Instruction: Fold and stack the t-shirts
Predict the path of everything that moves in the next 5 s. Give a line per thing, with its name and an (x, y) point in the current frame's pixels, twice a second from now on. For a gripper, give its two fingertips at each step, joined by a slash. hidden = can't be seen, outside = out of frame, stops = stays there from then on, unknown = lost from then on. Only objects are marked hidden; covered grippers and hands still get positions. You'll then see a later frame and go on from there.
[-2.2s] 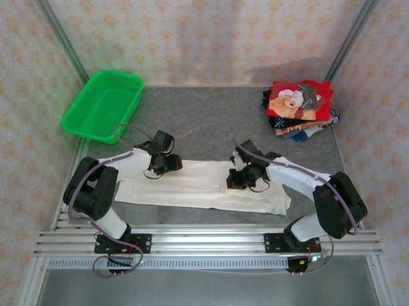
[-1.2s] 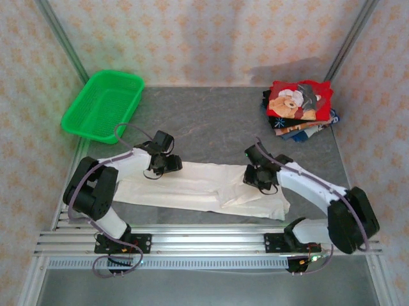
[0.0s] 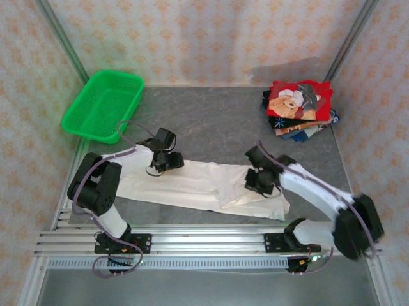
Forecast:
white t-shirt with black print: (203, 186) (203, 186) (201, 184) (200, 183) (197, 179) (191, 170) (184, 160) (181, 156) (186, 150) (201, 148) (204, 148)
robot's left gripper: (169, 167)/(180, 164) (170, 166)/(181, 164) (169, 166)/(180, 163) (169, 166)/(179, 162) (160, 162)/(170, 158) (137, 150)/(155, 140) (118, 165)/(135, 153) (125, 180)/(133, 174) (142, 181)/(149, 177) (189, 186)/(198, 181) (179, 186)/(194, 177)
robot's right gripper: (250, 187)/(253, 189) (239, 192)/(242, 193) (252, 205)/(254, 206) (256, 200)/(260, 202) (253, 178)/(256, 180) (232, 114)/(239, 118) (230, 103)/(246, 110) (227, 137)/(232, 140) (226, 109)/(231, 113) (209, 85)/(213, 95) (230, 88)/(240, 100)

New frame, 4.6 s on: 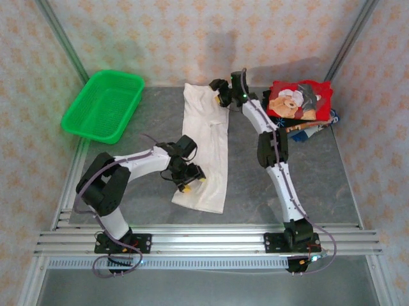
white t-shirt with black print: (204, 148) (204, 148) (204, 148) (205, 148) (205, 147) (205, 148) (204, 154) (203, 149) (202, 136) (202, 132) (202, 130)
robot's left gripper: (191, 188)/(202, 181) (172, 192)/(188, 183) (171, 199)/(184, 194) (172, 201)/(181, 197) (175, 200)/(180, 198) (192, 196)/(192, 196) (184, 204)/(184, 204) (183, 200)/(183, 200) (176, 161)/(176, 161) (177, 139)/(177, 139) (182, 133)/(182, 133)
robot's right gripper: (209, 86)/(215, 97) (230, 114)/(240, 125) (226, 197)/(236, 205) (220, 202)/(229, 209) (224, 207)/(228, 209) (212, 202)/(212, 202) (221, 208)/(221, 208) (227, 207)/(227, 207) (224, 155)/(224, 155) (224, 137)/(224, 137) (225, 135)/(225, 135)

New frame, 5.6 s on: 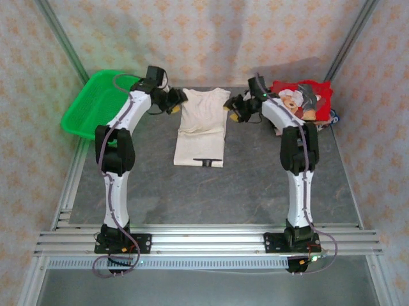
white t-shirt with black print: (201, 128) (201, 128) (201, 128) (201, 128) (201, 128) (201, 128) (201, 128) (202, 128) (202, 140) (201, 154) (202, 148)
robot's left gripper: (179, 108)/(186, 102) (170, 128)/(173, 126) (182, 145)/(182, 145) (184, 117)/(187, 115) (166, 130)/(177, 122) (168, 171)/(178, 163) (173, 168)/(181, 160) (180, 162)/(181, 162) (176, 176)/(176, 176) (173, 180)/(173, 180) (177, 137)/(177, 137)
robot's right gripper: (224, 109)/(230, 116) (223, 126)/(223, 126) (213, 135)/(213, 135) (213, 115)/(214, 118) (222, 118)/(230, 129) (222, 162)/(230, 172) (217, 157)/(222, 167) (217, 159)/(217, 159) (216, 175)/(216, 175) (218, 175)/(218, 175) (223, 134)/(223, 134)

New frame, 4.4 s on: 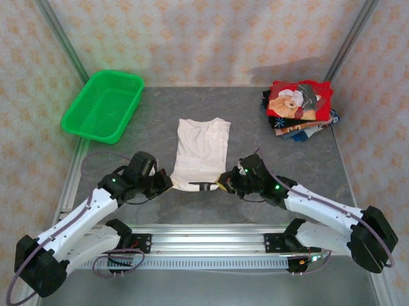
white t-shirt with black print: (201, 155) (202, 149) (202, 143) (203, 137) (203, 137) (203, 137) (203, 137) (202, 136) (216, 125) (241, 104) (259, 88)
robot's left gripper: (172, 184)/(172, 184) (176, 142)/(176, 142) (180, 127)/(180, 127) (181, 100)/(189, 91) (149, 88)/(167, 75) (159, 134)/(176, 124) (171, 136)/(185, 127) (172, 134)/(186, 125) (156, 118)/(172, 108) (143, 104)/(162, 94) (133, 98)/(154, 89)
robot's right gripper: (217, 181)/(217, 181) (222, 138)/(222, 138) (223, 126)/(223, 126) (225, 101)/(230, 111) (243, 98)/(255, 110) (227, 140)/(242, 150) (212, 131)/(227, 138) (219, 135)/(224, 137) (225, 120)/(226, 120) (247, 87)/(248, 86) (261, 69)/(262, 69)

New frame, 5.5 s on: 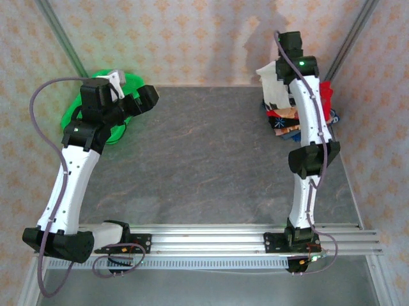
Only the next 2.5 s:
white t-shirt with black print: (286, 85) (300, 104) stops
robot's left gripper: (133, 101)/(154, 92) (133, 111)/(155, 102) (128, 118)/(151, 109) (108, 153)/(132, 143) (111, 156)/(134, 149) (122, 147)/(144, 144)
robot's right gripper: (294, 69)/(294, 69) (310, 81)/(328, 83) (314, 88)/(341, 94) (290, 155)/(312, 166) (290, 152)/(310, 163) (283, 143)/(303, 151)

